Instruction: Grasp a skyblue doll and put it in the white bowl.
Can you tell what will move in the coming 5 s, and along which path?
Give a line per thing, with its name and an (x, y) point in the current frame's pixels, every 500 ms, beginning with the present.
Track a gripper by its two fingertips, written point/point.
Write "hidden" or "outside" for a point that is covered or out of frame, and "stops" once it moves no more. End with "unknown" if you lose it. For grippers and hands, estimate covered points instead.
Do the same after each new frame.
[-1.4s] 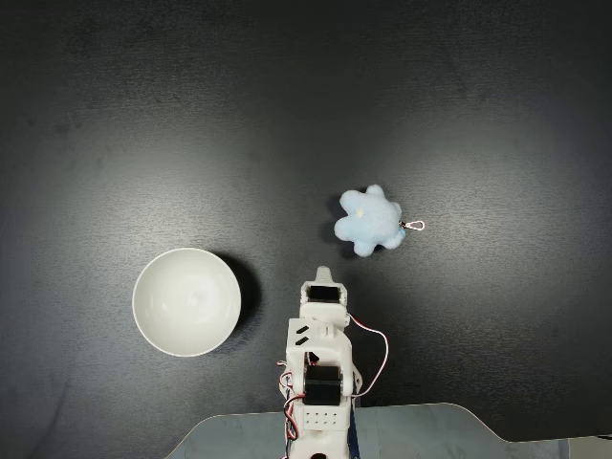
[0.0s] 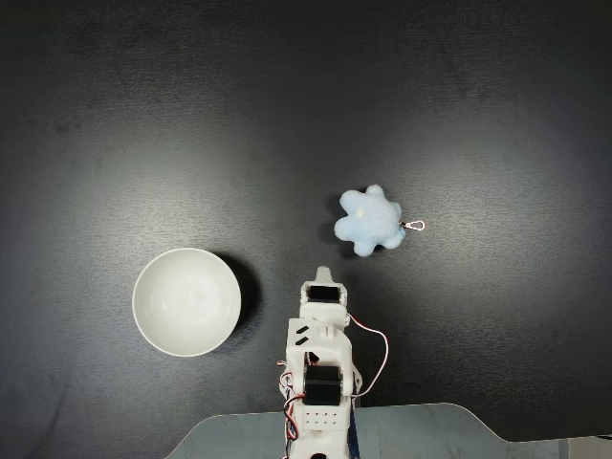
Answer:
white robot gripper: (323, 268)/(323, 272) (323, 268)/(323, 272) (323, 268)/(323, 272) (323, 268)/(323, 272) (323, 266)/(323, 270) (313, 244)/(314, 249) (311, 256)/(312, 261) (317, 217)/(318, 223) (417, 232)/(418, 237) (407, 247)/(408, 252) (405, 244)/(407, 251)

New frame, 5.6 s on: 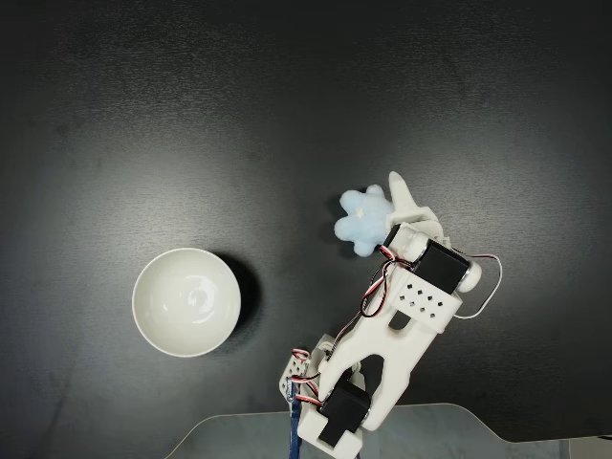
sky-blue plush doll: (369, 221) (369, 221) (369, 221) (369, 221) (369, 221) (369, 221) (369, 221) (371, 225) (369, 234) (370, 239) (384, 225)
white robot gripper: (394, 174)/(403, 248) (368, 185)/(392, 244) (343, 187)/(375, 240) (349, 186)/(380, 241) (350, 188)/(381, 244) (355, 182)/(382, 242) (357, 183)/(384, 244) (366, 191)/(389, 248) (370, 213)/(384, 249) (373, 229)/(380, 244) (382, 206)/(388, 223)

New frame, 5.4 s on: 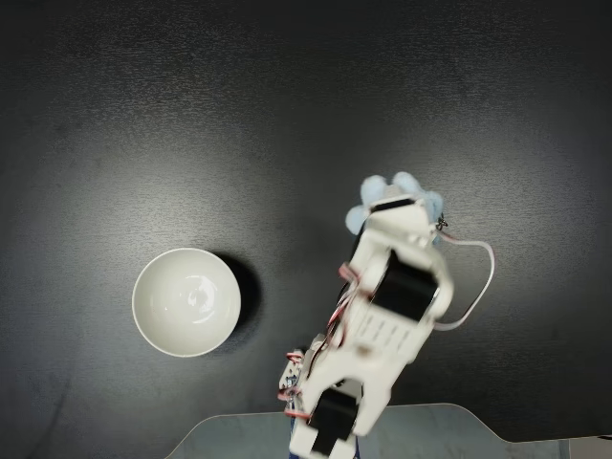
sky-blue plush doll: (395, 214) (275, 260) (202, 291) (198, 303) (186, 311) (173, 319) (169, 321) (178, 313) stops
white robot gripper: (390, 188)/(394, 206) (267, 249)/(277, 259) (192, 290)/(206, 295) (188, 302)/(203, 306) (170, 307)/(194, 315) (147, 311)/(183, 323) (120, 306)/(174, 325) (84, 287)/(169, 319) (138, 291)/(218, 300) (284, 300)/(305, 305) (312, 246)/(315, 250)

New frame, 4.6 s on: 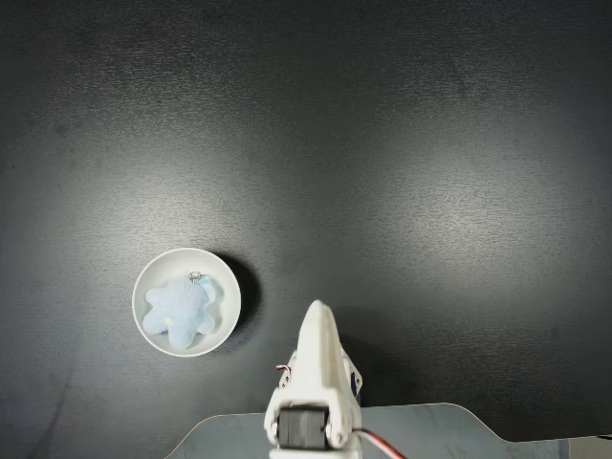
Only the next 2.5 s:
white robot gripper: (317, 302)/(324, 307) (311, 231)/(313, 236) (313, 251)/(314, 255) (315, 267)/(315, 271) stops

